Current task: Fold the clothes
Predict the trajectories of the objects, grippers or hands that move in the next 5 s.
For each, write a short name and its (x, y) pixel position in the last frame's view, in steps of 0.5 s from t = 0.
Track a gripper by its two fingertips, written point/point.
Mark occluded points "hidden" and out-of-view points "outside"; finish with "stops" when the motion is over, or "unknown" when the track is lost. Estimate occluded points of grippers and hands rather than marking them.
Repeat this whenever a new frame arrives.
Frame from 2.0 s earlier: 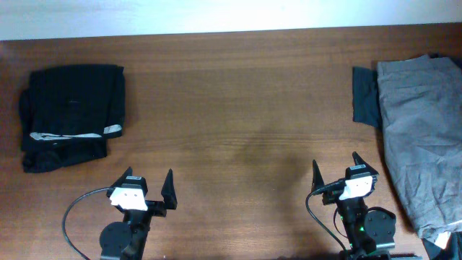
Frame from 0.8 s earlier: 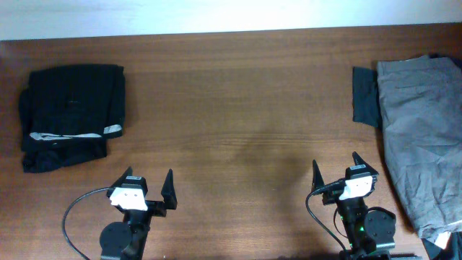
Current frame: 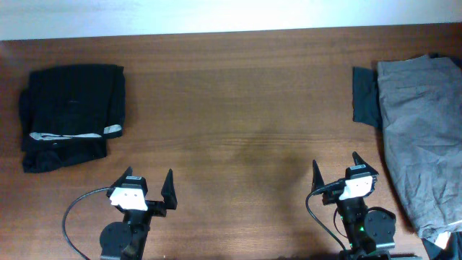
robot's right gripper: (315, 161)/(353, 153) (315, 161)/(353, 153) (315, 160)/(353, 153) (338, 153)/(381, 147) (354, 87)/(405, 89) (381, 51)/(423, 54) (380, 58)/(405, 61) (374, 66)/(397, 68) (373, 70)/(392, 72) (379, 70)/(398, 71) (380, 68)/(399, 70)

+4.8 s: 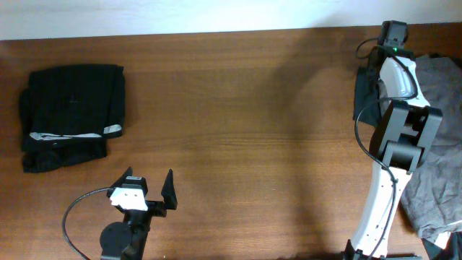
robot's right gripper: (379, 68)/(400, 69) (382, 69)/(396, 70) (381, 71)/(398, 72) (386, 70)/(407, 72) (394, 64)/(417, 67) (382, 62)/(403, 66) (380, 61)/(398, 65) (378, 64)/(395, 67) (381, 68)/(389, 69) (385, 68)/(385, 68) (406, 51)/(407, 51)

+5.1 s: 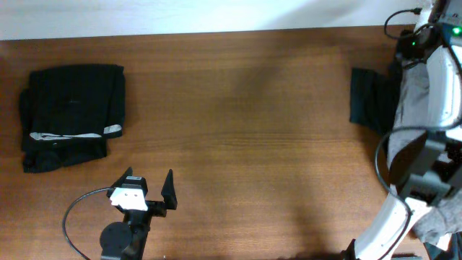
grey shorts: (430, 147) (363, 140) (303, 137) (268, 140) (247, 141) stops
robot's left gripper: (131, 168)/(168, 170) (131, 168)/(168, 170) (131, 168)/(168, 170) (131, 168)/(168, 170) (131, 168)/(168, 170) (130, 166)/(167, 167) (111, 144)/(157, 149) (131, 69)/(172, 79) (147, 73)/(182, 82) (137, 74)/(172, 76) (139, 75)/(174, 76)
robot's right gripper: (407, 48)/(407, 48) (295, 48)/(295, 48) (191, 98)/(192, 98) (160, 120)/(176, 110) (264, 79)/(285, 78) (320, 88)/(343, 91) (327, 92)/(350, 95) (325, 105)/(347, 110) (344, 105)/(354, 108) (347, 91)/(349, 92) (348, 101)/(348, 102)

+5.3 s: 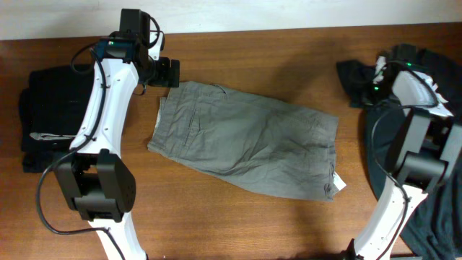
robot's left gripper: (142, 77)/(175, 78) (141, 77)/(175, 78) (138, 76)/(173, 77) (142, 75)/(176, 76) (147, 73)/(179, 73) (152, 75)/(182, 77) (160, 72)/(189, 74) (172, 83)/(193, 83) (176, 88)/(186, 88) (178, 84)/(178, 84) (180, 86)/(180, 86)
robot's right gripper: (372, 103)/(372, 103) (381, 86)/(397, 91) (354, 97)/(370, 106) (329, 119)/(347, 127) (323, 117)/(339, 124) (315, 121)/(330, 127) (319, 122)/(325, 124) (319, 122)/(325, 124) (319, 122)/(325, 124) (322, 123)/(325, 124) (320, 119)/(327, 122)

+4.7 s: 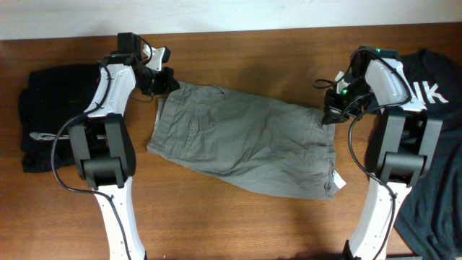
grey shorts: (245, 141) (245, 141) (245, 141) (246, 139) (245, 139) (244, 143) (242, 148) (237, 160) (233, 172) stops
robot's left gripper: (179, 85)/(179, 85) (180, 86)/(180, 86) (180, 88)/(180, 88) (177, 85)/(177, 85) (157, 81)/(157, 81) (144, 104)/(144, 104) (142, 144)/(142, 144) (131, 195)/(131, 195) (116, 212)/(145, 202) (132, 144)/(132, 144) (149, 119)/(149, 119)
robot's right gripper: (323, 122)/(323, 122) (320, 117)/(327, 119) (323, 116)/(323, 116) (330, 108)/(330, 108) (334, 119)/(334, 119) (338, 128)/(338, 128) (336, 176)/(336, 176) (325, 213)/(325, 213) (309, 219)/(324, 225) (329, 163)/(339, 165) (321, 132)/(322, 132)

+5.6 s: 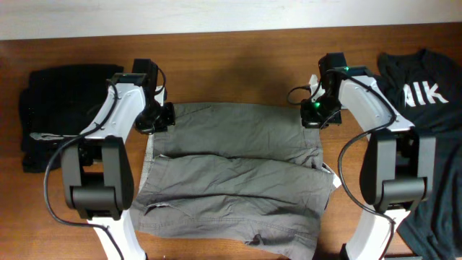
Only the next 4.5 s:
grey shorts: (234, 175) (234, 173) (235, 171) (237, 164) (239, 151) (239, 148) (239, 148) (240, 147) (245, 119) (245, 116)
robot's left gripper: (167, 129)/(167, 129) (169, 132)/(169, 132) (170, 116)/(170, 116) (174, 97)/(174, 97) (176, 80)/(176, 80) (168, 67)/(168, 67) (172, 96)/(172, 96) (176, 96)/(176, 96) (178, 74)/(180, 74) (162, 60)/(181, 57)
robot's right gripper: (307, 127)/(307, 127) (305, 128)/(305, 128) (304, 113)/(304, 113) (305, 93)/(305, 93) (307, 77)/(307, 77) (320, 70)/(320, 70) (316, 104)/(316, 104) (307, 103)/(307, 103) (303, 77)/(305, 77) (295, 77)/(325, 77)

